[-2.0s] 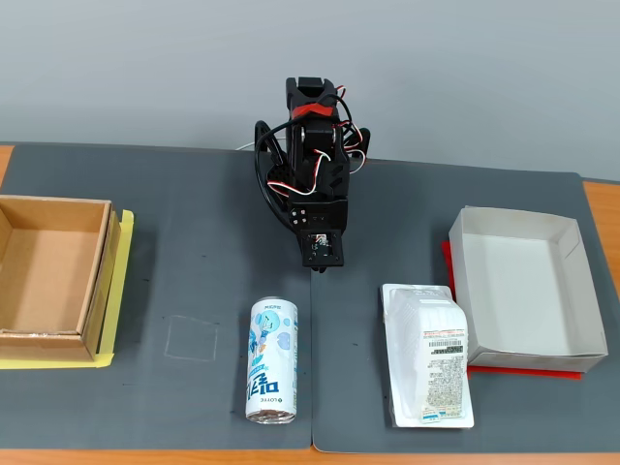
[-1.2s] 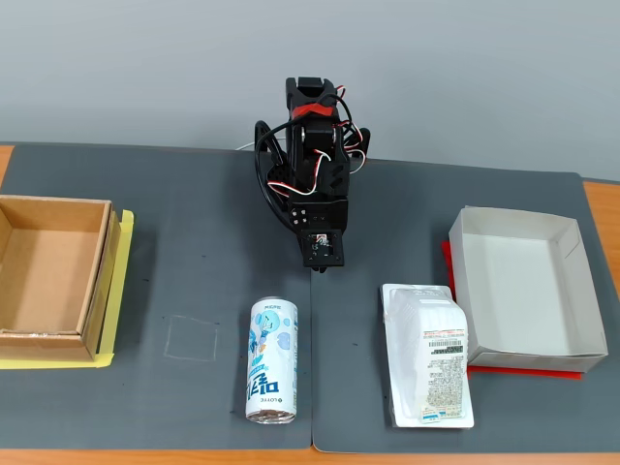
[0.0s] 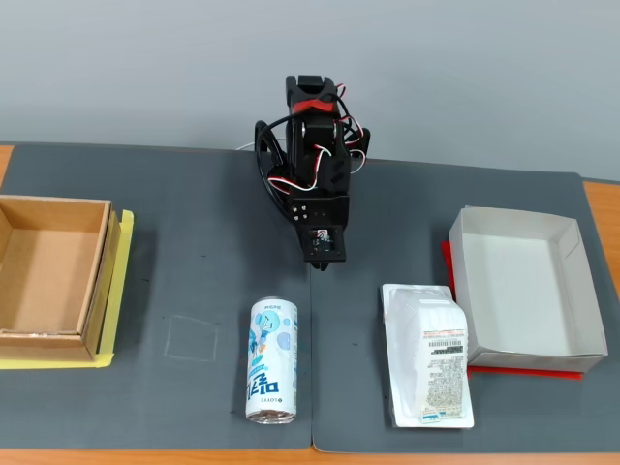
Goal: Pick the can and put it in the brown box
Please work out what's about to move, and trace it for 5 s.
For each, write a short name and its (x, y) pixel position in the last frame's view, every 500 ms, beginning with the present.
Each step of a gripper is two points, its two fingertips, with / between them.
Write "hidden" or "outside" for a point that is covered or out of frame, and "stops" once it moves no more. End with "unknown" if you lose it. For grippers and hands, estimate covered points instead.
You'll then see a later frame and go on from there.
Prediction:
gripper: (319, 271)/(319, 271) (318, 270)/(318, 270) (285, 299)/(285, 299) (271, 329)/(237, 327) (293, 336)/(233, 334) (299, 343)/(241, 341) (298, 354)/(240, 350) (299, 363)/(242, 358) (300, 363)/(245, 359) (300, 373)/(244, 369) (299, 372)/(244, 369)

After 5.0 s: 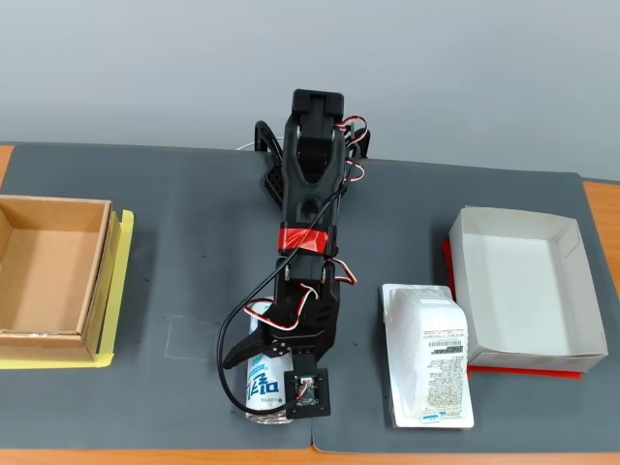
white and blue drink can: (270, 360) (278, 361) (278, 361) (263, 357) (171, 289) (67, 221) (16, 224) (12, 240) (2, 273) (66, 283) (66, 283)
gripper: (299, 372)/(244, 369) (299, 374)/(267, 372) (297, 375)/(270, 373) (278, 371)/(251, 369) (174, 301)/(146, 297) (77, 246)/(49, 232) (30, 246)/(4, 231) (22, 262)/outside (23, 261)/outside (65, 262)/(18, 240) (181, 268)/(166, 260)

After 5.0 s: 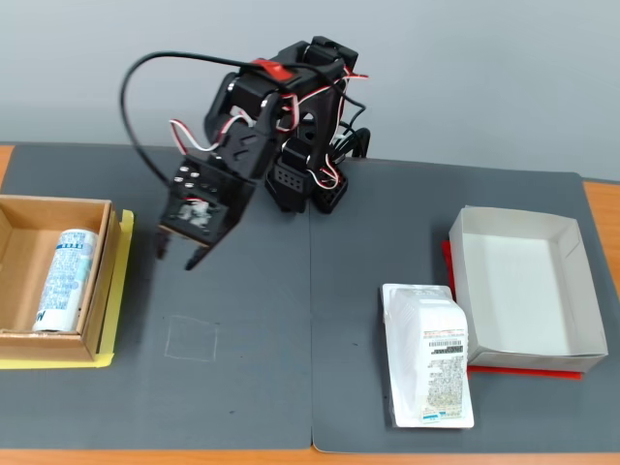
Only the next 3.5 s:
gripper: (181, 268)/(166, 260) (278, 262)/(278, 262) (308, 282)/(308, 282) (318, 288)/(318, 288) (313, 273)/(313, 273) stops

